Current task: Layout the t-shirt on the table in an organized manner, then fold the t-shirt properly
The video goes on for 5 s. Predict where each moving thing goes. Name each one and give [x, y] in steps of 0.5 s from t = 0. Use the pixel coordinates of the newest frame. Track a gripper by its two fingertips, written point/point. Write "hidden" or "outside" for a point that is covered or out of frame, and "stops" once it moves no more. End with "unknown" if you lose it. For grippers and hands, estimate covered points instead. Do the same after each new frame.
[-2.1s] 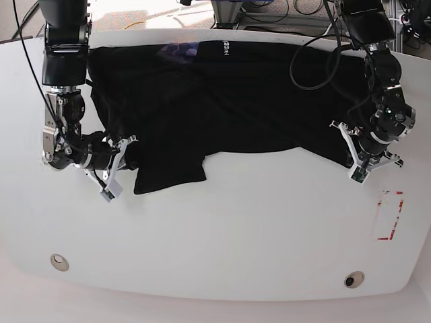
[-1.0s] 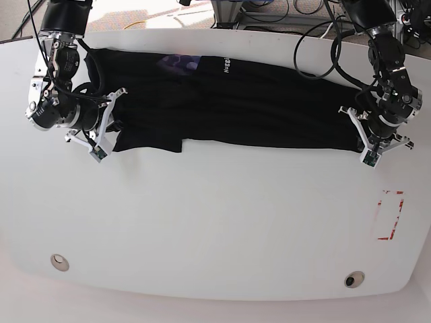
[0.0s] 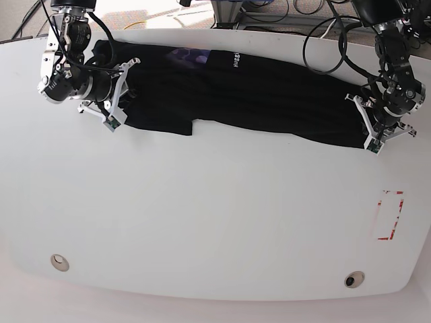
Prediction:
robot's left gripper: [367, 138]/[365, 137] [391, 139]/[358, 122] [398, 143]/[365, 125] [399, 148]/[366, 130] stops
robot's right gripper: [138, 95]/[135, 98] [139, 89]/[117, 106] [139, 119]/[116, 132] [139, 126]/[118, 133] [152, 123]/[132, 130] [147, 125]/[146, 126] [162, 130]/[161, 131] [170, 97]/[169, 97] [173, 74]/[169, 80] [174, 50]/[163, 70] [158, 67]/[141, 98]

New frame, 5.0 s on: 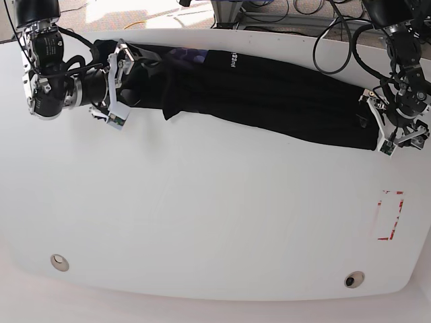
robot's left gripper: [397, 147]/[364, 130] [397, 147]/[364, 130] [397, 147]/[364, 130] [397, 148]/[364, 130] [397, 148]/[364, 131] [397, 148]/[364, 131] [397, 148]/[364, 131] [397, 149]/[364, 131] [399, 155]/[365, 137] [386, 169]/[358, 154] [342, 136]/[336, 132]
robot's right gripper: [158, 67]/[141, 98] [148, 107]/[137, 120] [161, 98]/[160, 99] [175, 69]/[174, 70] [160, 93]/[159, 95] [162, 113]/[161, 114] [193, 82]/[192, 83] [171, 89]/[170, 90] [172, 111]/[171, 113] [174, 114]/[173, 115] [159, 97]/[158, 98]

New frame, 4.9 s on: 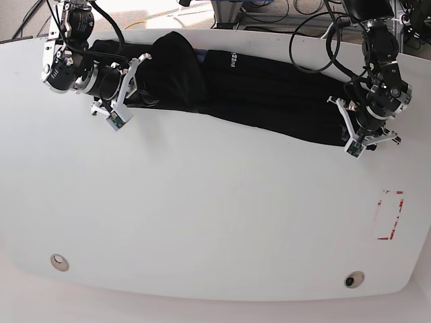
black t-shirt: [232, 89] [234, 89] [234, 89] [231, 100] [228, 112] stops
robot's left gripper: [349, 145]/[343, 141] [332, 135]/[326, 131] [341, 124]/[335, 121] [338, 114]/[332, 111] [336, 126]/[330, 123] [343, 138]/[337, 134] [346, 138]/[340, 135] [346, 138]/[340, 135] [350, 139]/[344, 136] [356, 139]/[350, 136] [358, 139]/[351, 136]
robot's right gripper: [157, 101]/[156, 102] [164, 90]/[163, 91] [164, 81]/[163, 82] [154, 91]/[153, 92] [145, 115]/[145, 115] [140, 139]/[139, 139] [167, 135]/[166, 136] [191, 129]/[190, 130] [186, 125]/[185, 126] [154, 159]/[153, 160] [130, 139]/[129, 139]

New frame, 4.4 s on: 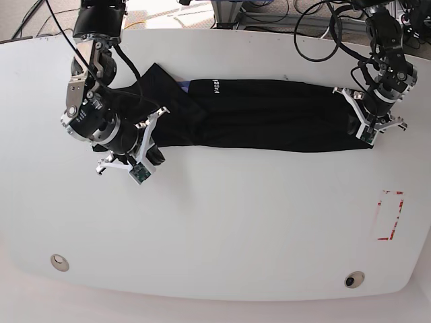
black t-shirt: [227, 114] [227, 114] [227, 114] [227, 114] [227, 114] [227, 114] [224, 116] [227, 115] [220, 115] [201, 117] [191, 118]
robot's left gripper: [356, 139]/[350, 136] [357, 139]/[350, 136] [392, 144]/[371, 138] [422, 139]/[395, 138] [389, 127]/[366, 125] [375, 130]/[351, 127] [357, 136]/[336, 132] [349, 129]/[346, 129] [345, 138]/[342, 137] [287, 129]/[284, 128] [254, 135]/[252, 133]
robot's right gripper: [161, 160]/[160, 161] [130, 146]/[129, 147] [133, 130]/[132, 131] [134, 132]/[133, 132] [135, 128]/[134, 129] [135, 124]/[134, 125] [138, 124]/[137, 125] [137, 124]/[137, 125] [138, 124]/[137, 124] [138, 124]/[137, 124] [143, 123]/[142, 124]

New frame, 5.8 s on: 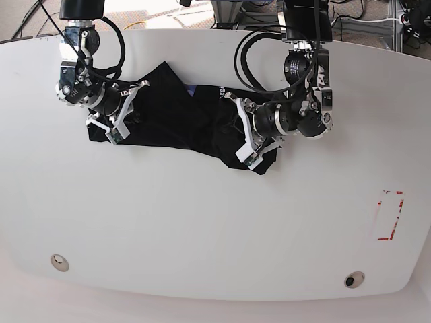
black t-shirt: [187, 119] [187, 119] [187, 119] [188, 119] [190, 119] [191, 119] [190, 117] [191, 117] [193, 117] stops
robot's left gripper: [222, 133]/[219, 131] [219, 130]/[208, 120] [205, 138]/[187, 115] [223, 172]/[202, 147] [273, 169]/[265, 161] [270, 147]/[268, 144] [271, 140]/[268, 138] [275, 140]/[272, 138] stops
robot's right gripper: [143, 123]/[142, 123] [143, 123]/[142, 123] [143, 123]/[142, 123] [143, 123]/[142, 123] [145, 123]/[144, 123] [144, 123]/[143, 124] [137, 149]/[107, 164] [89, 134]/[66, 129] [88, 124]/[73, 115] [123, 126]/[105, 122] [130, 120]/[122, 119]

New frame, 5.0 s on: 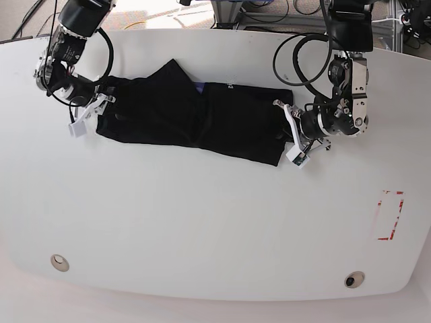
black t-shirt: [195, 116] [197, 120] [213, 124] [236, 124] [245, 124] [246, 124] [246, 124] [248, 122] stops
robot's left gripper: [276, 140]/[274, 138] [276, 139]/[274, 137] [276, 140]/[273, 138] [276, 140]/[273, 138] [277, 140]/[274, 138] [278, 141]/[275, 139] [278, 142]/[276, 140] [280, 142]/[277, 140] [298, 157]/[295, 155] [332, 174]/[329, 172] [359, 197]/[356, 195]
robot's right gripper: [130, 120]/[122, 119] [126, 135]/[125, 134] [178, 144]/[176, 145] [223, 138]/[221, 139] [243, 140]/[241, 141] [251, 140]/[249, 141] [254, 145]/[252, 147] [289, 130]/[271, 145] [295, 144]/[277, 162] [269, 143]/[251, 163] [242, 131]/[225, 151]

